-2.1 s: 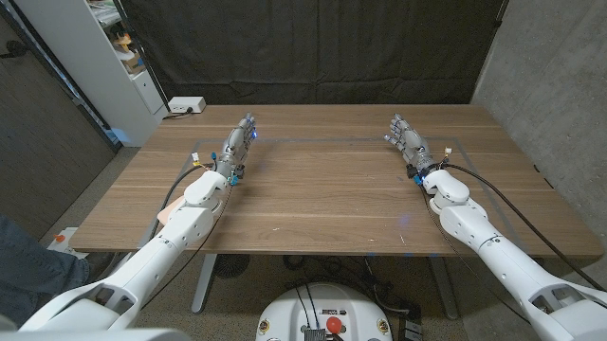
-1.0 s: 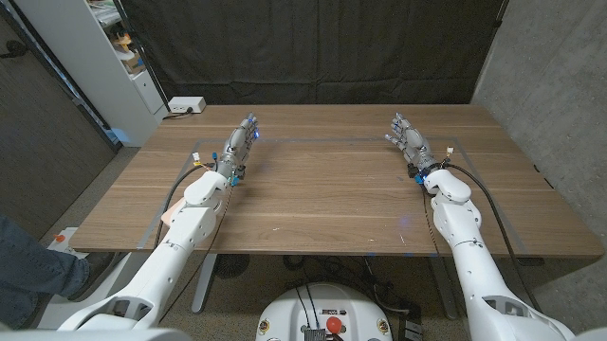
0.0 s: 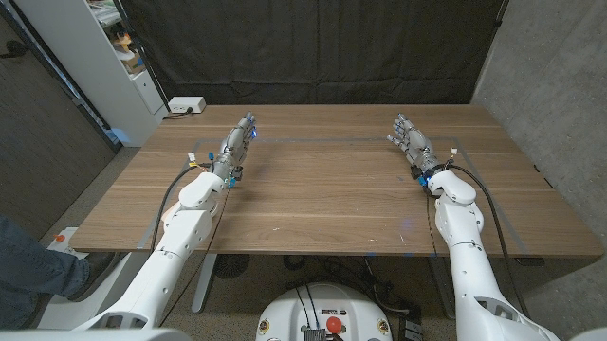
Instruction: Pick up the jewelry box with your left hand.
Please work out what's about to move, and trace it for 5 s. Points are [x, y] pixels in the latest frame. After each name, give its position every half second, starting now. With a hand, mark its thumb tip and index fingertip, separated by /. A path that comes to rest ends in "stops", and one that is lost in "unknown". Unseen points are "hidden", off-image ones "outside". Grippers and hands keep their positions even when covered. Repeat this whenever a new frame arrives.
left robot hand: [253, 117]/[249, 113] [251, 116]/[248, 112] [249, 115]/[245, 111] [245, 114]/[242, 110] [241, 114]/[238, 110] [238, 114]/[234, 111] [235, 116]/[230, 113] [231, 117]/[227, 115] [229, 118]/[225, 116] [225, 120]/[222, 118] [222, 120]/[217, 120]

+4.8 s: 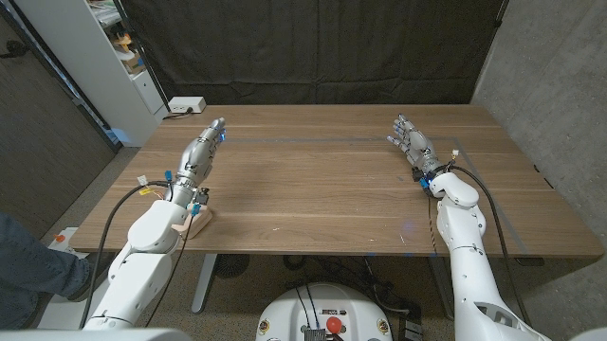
left robot hand: [223, 120]/[218, 119] [220, 119]/[214, 120] [217, 118]/[211, 119] [212, 118]/[207, 119] [207, 119]/[202, 120] [201, 121]/[197, 122] [195, 124]/[192, 123] [190, 125]/[188, 123] [182, 127]/[181, 121] [175, 129]/[172, 121] [173, 131]/[167, 122]

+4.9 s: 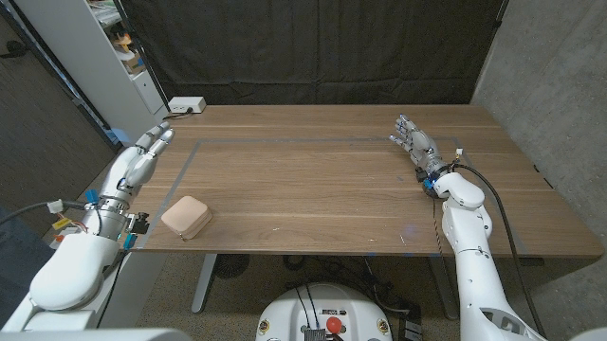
left robot hand: [173, 131]/[168, 122] [172, 132]/[166, 123] [173, 133]/[163, 123] [174, 136]/[159, 123] [172, 138]/[155, 123] [173, 140]/[153, 124] [175, 144]/[155, 127] [178, 149]/[154, 130] [179, 156]/[151, 133] [179, 165]/[149, 138] [176, 173]/[146, 143]

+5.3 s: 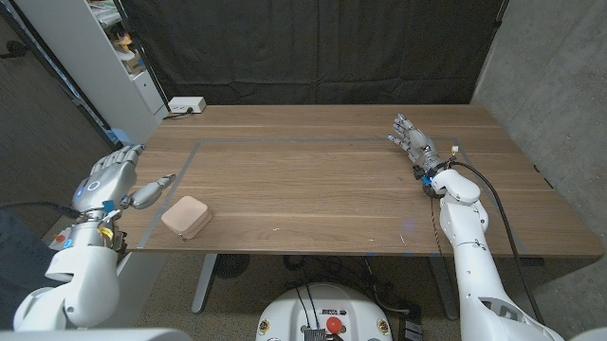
left robot hand: [175, 176]/[144, 146] [177, 181]/[149, 150] [180, 186]/[154, 155] [180, 190]/[156, 158] [181, 194]/[159, 162] [186, 199]/[166, 170] [194, 202]/[175, 175] [200, 206]/[182, 178] [203, 210]/[185, 181] [202, 214]/[188, 186] [204, 216]/[190, 190]

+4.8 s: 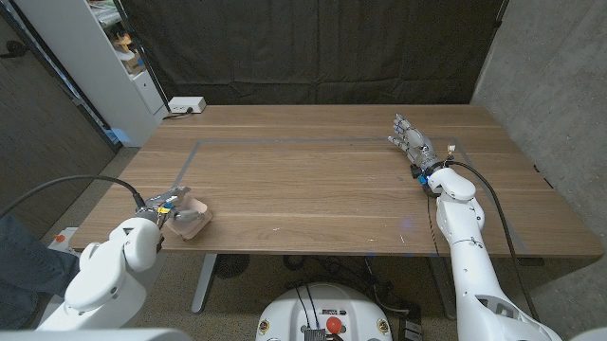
pale pink jewelry box: [187, 217] [187, 217] [187, 217] [188, 216] [191, 214] [194, 212] [194, 212] [193, 210] [191, 206] [189, 202] [188, 198]
left robot hand: [203, 215]/[190, 189] [205, 217]/[192, 191] [206, 218]/[195, 191] [208, 216]/[199, 189] [210, 213]/[202, 186] [211, 211]/[205, 185] [210, 210]/[206, 185] [208, 209]/[204, 183] [207, 205]/[202, 179] [205, 201]/[200, 175] [204, 196]/[198, 170]

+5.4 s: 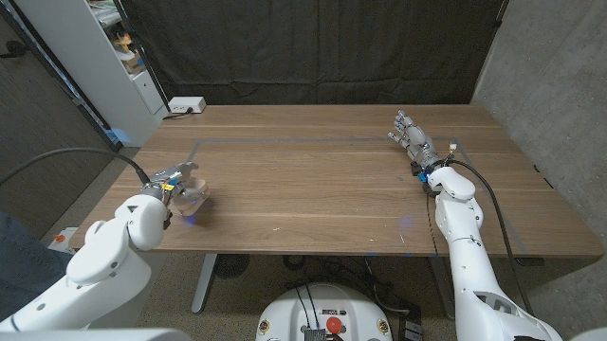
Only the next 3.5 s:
pale pink jewelry box: [186, 195] [184, 188] [182, 182] [180, 175] [176, 168] [172, 161] [169, 156] [170, 154]
left robot hand: [203, 193]/[197, 167] [201, 187]/[195, 160] [199, 181]/[193, 153] [197, 175]/[192, 147] [193, 168]/[187, 139] [189, 160]/[183, 131] [187, 155]/[182, 125] [188, 154]/[182, 124]

